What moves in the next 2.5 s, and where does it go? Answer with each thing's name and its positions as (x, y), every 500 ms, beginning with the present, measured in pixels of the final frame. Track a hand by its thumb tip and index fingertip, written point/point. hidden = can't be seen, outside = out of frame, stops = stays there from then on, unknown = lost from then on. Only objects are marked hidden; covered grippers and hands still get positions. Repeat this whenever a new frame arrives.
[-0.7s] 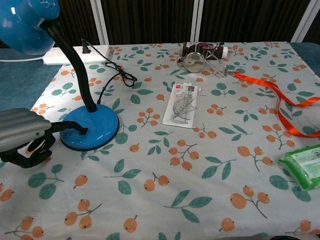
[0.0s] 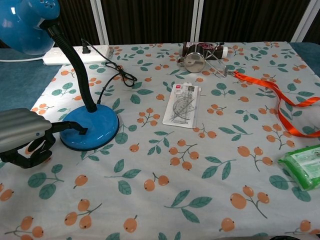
left robot hand: (50, 152)/(84, 131) (50, 152)/(84, 131) (51, 154)/(85, 131) (51, 152)/(84, 131) (41, 141)/(73, 106) outside

